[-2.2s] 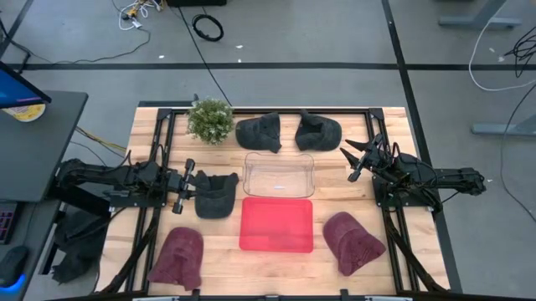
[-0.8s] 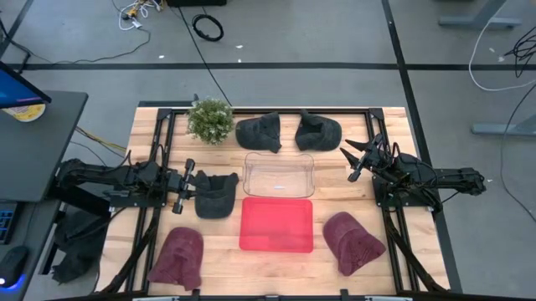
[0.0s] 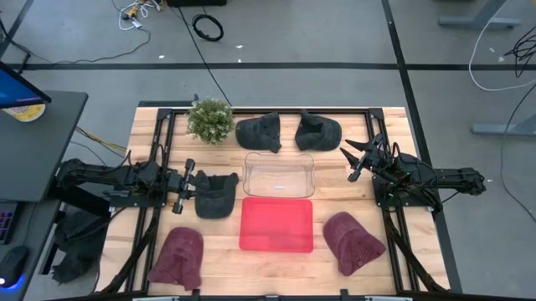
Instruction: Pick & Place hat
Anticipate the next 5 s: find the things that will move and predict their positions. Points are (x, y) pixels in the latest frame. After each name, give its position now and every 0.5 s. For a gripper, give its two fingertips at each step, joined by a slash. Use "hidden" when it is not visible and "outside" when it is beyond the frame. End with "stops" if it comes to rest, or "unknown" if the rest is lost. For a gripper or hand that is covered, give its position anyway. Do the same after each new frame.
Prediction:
robot's right gripper: (340, 148)/(345, 141) (361, 134)/(365, 127) (395, 129)/(391, 123) (423, 157)/(418, 146) (445, 161)/(438, 149) (435, 165)/(427, 153) (419, 197)/(410, 183) (401, 221)/(390, 207) (369, 239)/(360, 224) (334, 245)/(328, 232) (332, 235)/(327, 224)

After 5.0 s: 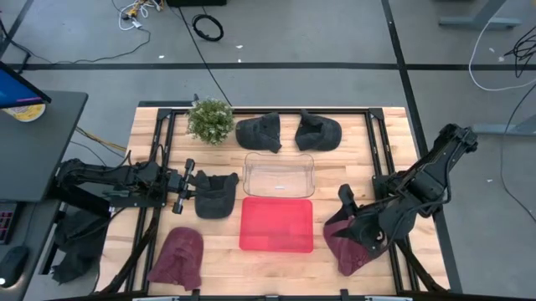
maroon cap: (352, 243) (352, 243) (352, 243) (352, 243) (352, 243) (349, 245) (341, 255) (336, 267) (336, 268) (339, 268) (342, 268)
robot's right gripper: (332, 235)/(327, 224) (336, 234)/(331, 223) (342, 239)/(338, 229) (354, 246)/(349, 236) (354, 239)/(350, 230) (348, 242)/(344, 233) (343, 251)/(339, 243) (335, 274)/(331, 265) (337, 275)/(332, 266) (336, 260)/(332, 251) (338, 260)/(337, 259)

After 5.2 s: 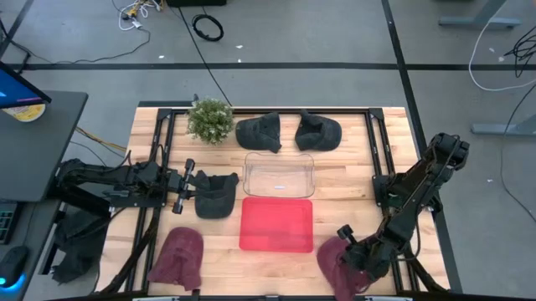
maroon cap: (343, 268) (324, 259) (304, 250) (288, 221) (286, 219) (284, 219) (281, 226) (276, 226) (271, 227) stops
robot's right gripper: (342, 261)/(341, 261) (336, 268)/(336, 268) (308, 248)/(307, 248) (291, 222)/(291, 222) (287, 217)/(287, 217) (285, 220)/(284, 220) (281, 228)/(281, 227) (278, 227)/(276, 225) (275, 223)/(270, 218) (281, 190)/(279, 183) (305, 139)/(308, 135)

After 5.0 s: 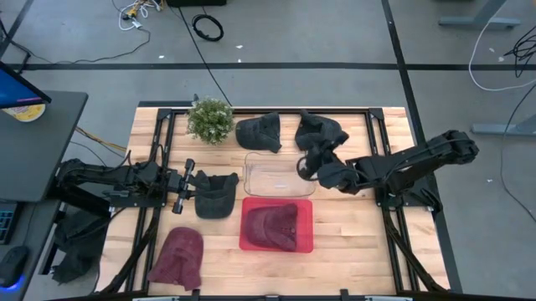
dark gray cap: (317, 132) (317, 132) (317, 132) (317, 132) (317, 132) (319, 134) (320, 135) (323, 137) (321, 143) (308, 158) (290, 167)
robot's right gripper: (306, 137)/(309, 134) (313, 127)/(314, 126) (321, 122)/(327, 119) (321, 126)/(330, 123) (319, 129)/(328, 126) (316, 132)/(325, 129) (324, 133)/(325, 133) (331, 130)/(331, 130) (331, 138)/(331, 138) (321, 152)/(321, 152) (301, 161)/(301, 161)

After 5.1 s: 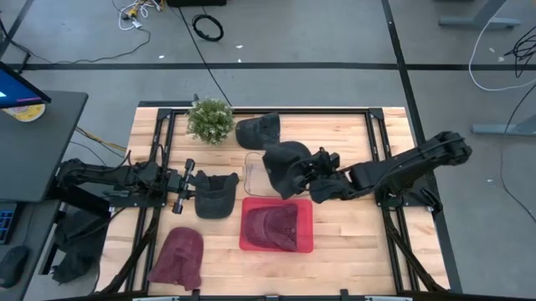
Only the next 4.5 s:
robot's right gripper: (299, 161)/(299, 161) (292, 167)/(292, 167) (296, 167)/(297, 166) (295, 164)/(299, 162) (284, 170)/(288, 166) (284, 191)/(285, 186) (293, 189)/(295, 184) (293, 187)/(295, 183) (291, 184)/(293, 180) (298, 164)/(301, 160)

